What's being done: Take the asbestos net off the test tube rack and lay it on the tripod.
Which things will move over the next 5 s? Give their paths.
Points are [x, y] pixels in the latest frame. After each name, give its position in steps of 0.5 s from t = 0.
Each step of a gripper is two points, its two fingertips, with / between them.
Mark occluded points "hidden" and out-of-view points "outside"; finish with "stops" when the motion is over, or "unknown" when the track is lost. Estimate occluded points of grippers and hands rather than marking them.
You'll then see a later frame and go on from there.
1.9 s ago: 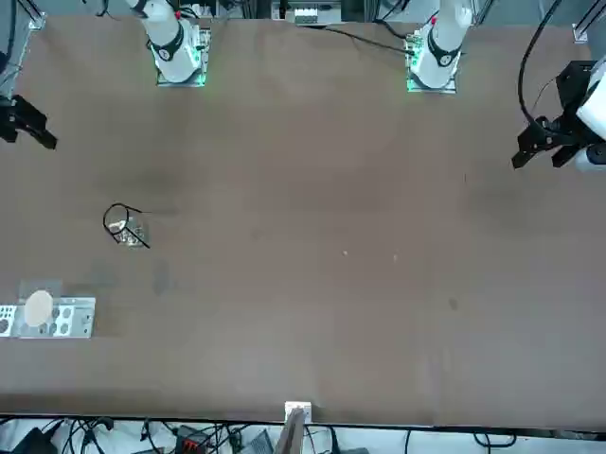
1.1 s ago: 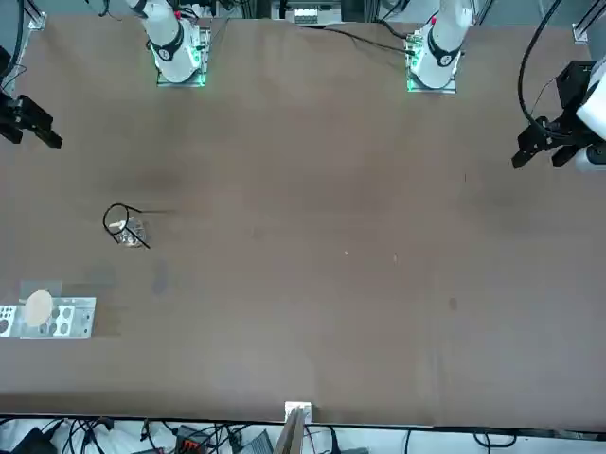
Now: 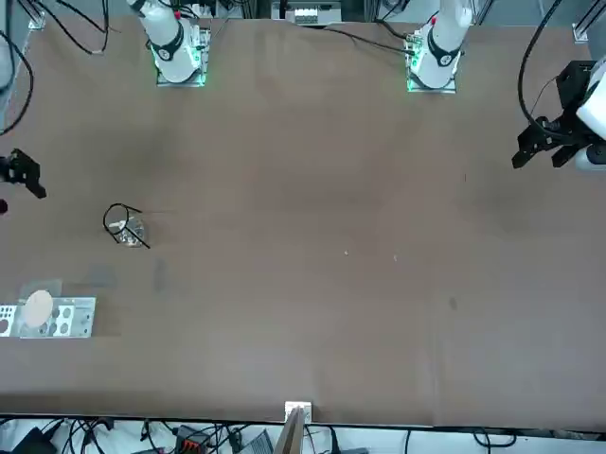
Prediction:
asbestos net with white disc: [39, 308] [39, 308] [39, 308] [39, 308] [39, 308] [39, 308] [39, 308] [37, 310] [30, 311] [9, 284] [31, 257]
left gripper: [43, 197]/[3, 210] [40, 211]/[7, 236] [40, 236]/[14, 263] [43, 251]/[21, 277] [49, 263]/[29, 289] [51, 271]/[33, 296] [50, 279]/[36, 300] [43, 293]/[39, 299] [28, 292]/[25, 298] [5, 259]/[1, 265] [25, 235]/[21, 239]

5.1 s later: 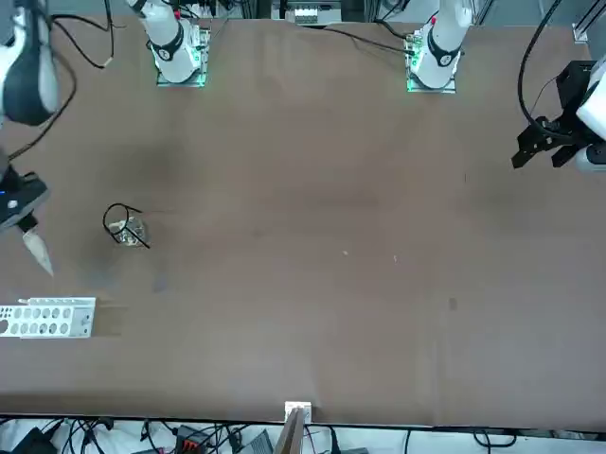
asbestos net with white disc: [37, 251] [67, 226] [90, 215] [98, 205] [104, 205] [107, 205] [107, 209] [109, 211] [111, 213] stops
left gripper: [30, 229]/[26, 233] [67, 214]/[63, 217] [92, 202]/[91, 206] [98, 193]/[99, 198] [109, 197]/[110, 201] [114, 201]/[115, 205] [115, 204]/[116, 208] stops

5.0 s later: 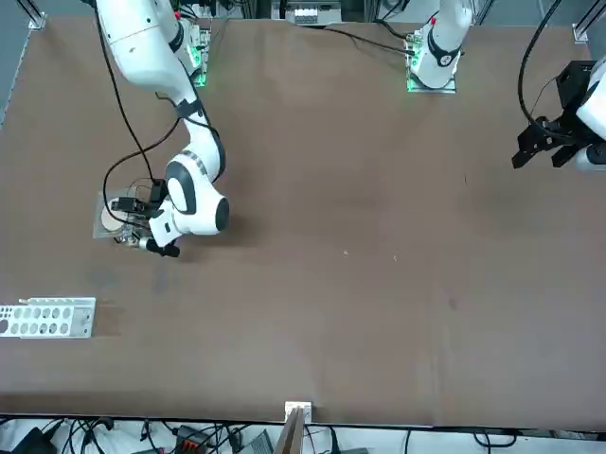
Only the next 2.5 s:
left gripper: [112, 205]/[118, 212] [107, 204]/[118, 213] [83, 197]/[100, 205] [80, 182]/[102, 187] [76, 158]/[44, 154] [62, 166]/[19, 161]

